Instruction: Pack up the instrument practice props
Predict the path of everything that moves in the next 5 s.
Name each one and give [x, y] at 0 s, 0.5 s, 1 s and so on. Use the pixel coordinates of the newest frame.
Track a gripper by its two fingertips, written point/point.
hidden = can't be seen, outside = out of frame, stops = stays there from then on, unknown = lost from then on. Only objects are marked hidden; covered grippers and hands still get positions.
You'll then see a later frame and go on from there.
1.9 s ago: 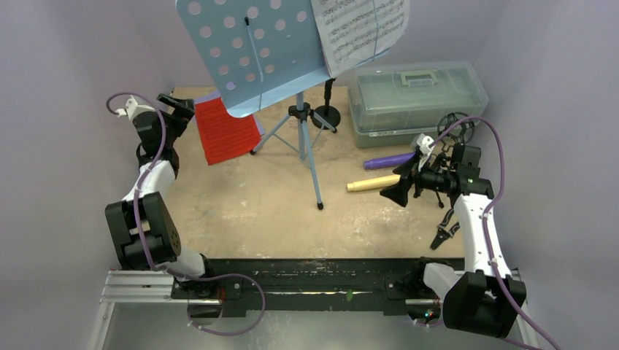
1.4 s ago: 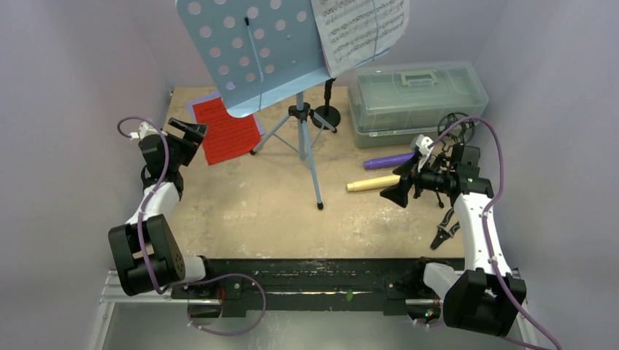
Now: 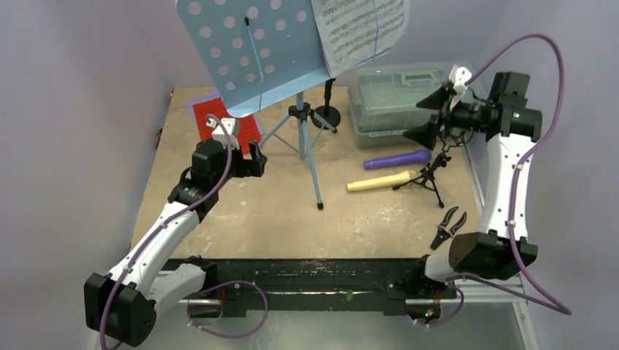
robot's left gripper: [237, 156]/[266, 158] [233, 157]/[262, 158] [225, 158]/[254, 157] stops
robot's right gripper: [403, 134]/[416, 106] [417, 52]/[431, 32] [419, 21]/[427, 12] [400, 17]/[411, 6] [398, 22]/[408, 12] [398, 30]/[406, 19] [398, 37]/[407, 23] [397, 40]/[407, 26] [398, 49]/[404, 34] [401, 46]/[403, 36] [389, 40]/[391, 34]

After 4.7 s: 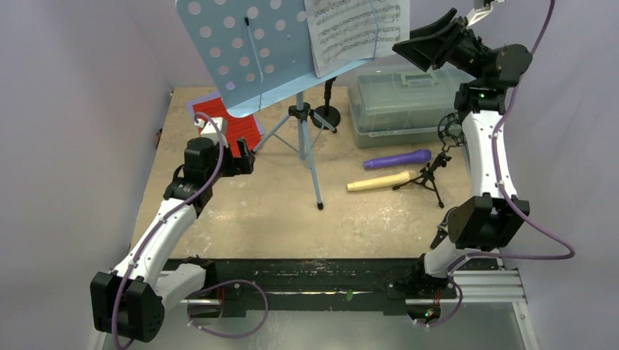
white music sheet: [356, 30] [356, 29] [369, 20] [414, 4] [433, 9] [427, 29] [406, 71] [391, 130] [380, 161] [381, 152] [383, 169]
robot's left gripper: [225, 159]/[253, 157] [225, 159]/[253, 158] [225, 159]/[253, 158] [225, 159]/[253, 158] [234, 158]/[260, 159] [253, 151]/[274, 158] [276, 162]/[289, 174] [311, 184]/[319, 196] [320, 184]/[329, 184] [333, 184]/[342, 189] [346, 188]/[351, 185]
robot's right gripper: [394, 44]/[396, 36] [391, 33]/[392, 29] [401, 9]/[402, 9] outside outside [470, 35]/[471, 34] [449, 108]/[450, 107] [416, 172]/[417, 171] [405, 176]/[406, 175] [394, 172]/[394, 171] [392, 177]/[392, 176]

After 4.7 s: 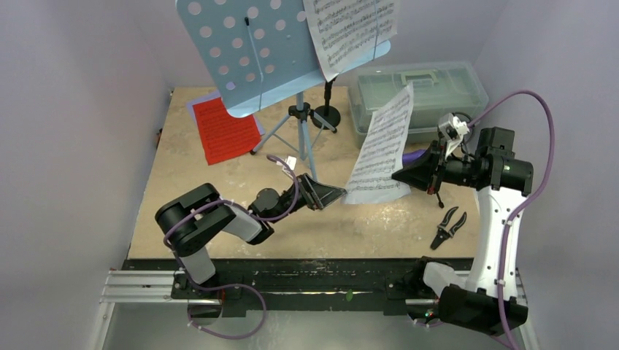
white music sheet: [383, 155] [383, 183] [376, 187] [372, 184] [370, 179] [368, 170] [364, 172] [363, 174] [362, 174] [360, 178] [329, 179]
robot's left gripper: [338, 189]/[345, 190] [354, 186]/[357, 181] [361, 182]/[360, 174] [356, 169]/[355, 166] [347, 161]/[347, 160] [332, 164]/[331, 164] [331, 179]/[331, 179] [332, 180]/[333, 187] [336, 178]/[336, 188] [339, 181]/[339, 182] [322, 177]/[322, 178]
robot's right gripper: [393, 173]/[393, 173] [391, 178]/[391, 177] [388, 182]/[389, 182] [387, 190]/[387, 189] [386, 194]/[388, 188] [382, 198]/[390, 175] [382, 183]/[387, 165] [385, 173]/[385, 172] [384, 177]/[384, 176] [382, 177]/[382, 176] [386, 180]/[397, 156]

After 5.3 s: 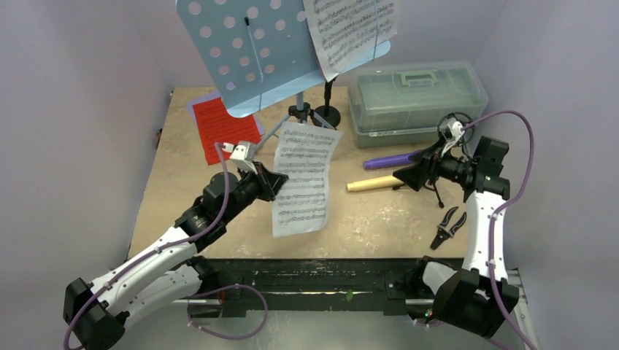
white music sheet: [303, 178] [261, 163] [230, 138] [229, 121] [225, 119] [222, 127] stops
robot's left gripper: [286, 175]/[287, 175] [238, 162]/[239, 162] [216, 128]/[217, 128] [220, 103]/[221, 103] [210, 115]/[211, 114] [190, 139]/[207, 124] [202, 154]/[220, 135] [228, 157]/[254, 155] [228, 162]/[255, 162] stops
robot's right gripper: [394, 172]/[408, 157] [394, 174]/[413, 157] [394, 174]/[414, 157] [394, 174]/[414, 157] [394, 174]/[414, 157] [394, 175]/[413, 159] [394, 175]/[413, 158] [392, 182]/[409, 161] [397, 115]/[413, 85] [403, 53]/[421, 21] [396, 32]/outside

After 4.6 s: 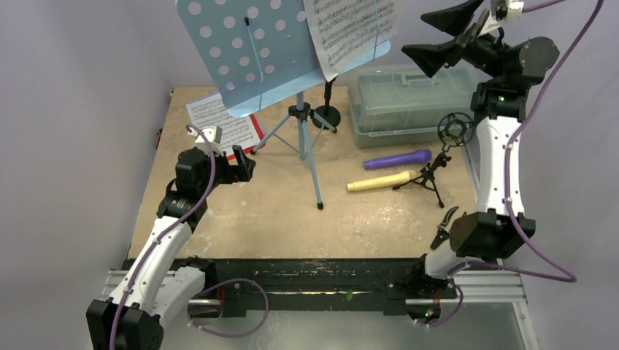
white music sheet: [350, 29] [350, 29] [350, 29] [349, 29] [349, 30] [349, 30] [347, 30] [347, 30] [356, 24] [389, 9] [417, 2]
robot's right gripper: [404, 46]/[422, 16] [395, 32]/outside [390, 30]/outside [383, 37]/[398, 2] [383, 45]/[396, 9] [385, 49]/[397, 12] [373, 37]/[382, 12] [375, 13]/[383, 0] [382, 2]/[383, 1] outside outside

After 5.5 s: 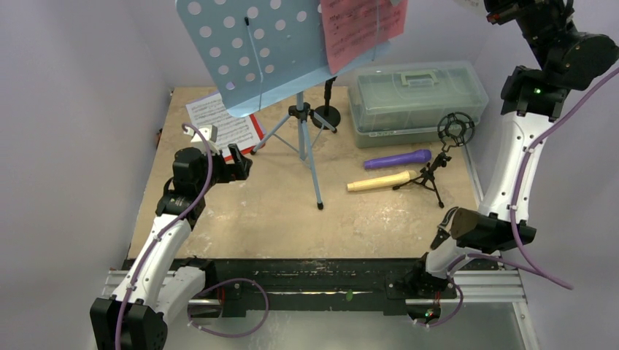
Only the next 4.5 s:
white music sheet: [437, 0] [437, 12] [420, 66] [389, 154] [375, 186] [370, 174] [370, 172] [368, 172] stops
robot's left gripper: [224, 162]/[251, 161] [232, 162]/[257, 163] [263, 165]/[278, 178] [304, 186]/[312, 202] [324, 195]/[336, 202] [336, 189]/[346, 196] [328, 188]/[343, 193] [335, 185]/[346, 192] [338, 187]/[346, 191] [341, 194]/[348, 196]
robot's right gripper: outside outside [471, 71]/[472, 70] [421, 157]/[421, 156] [398, 176]/[398, 176] [394, 178]/[395, 178] [393, 180]/[393, 180] stops

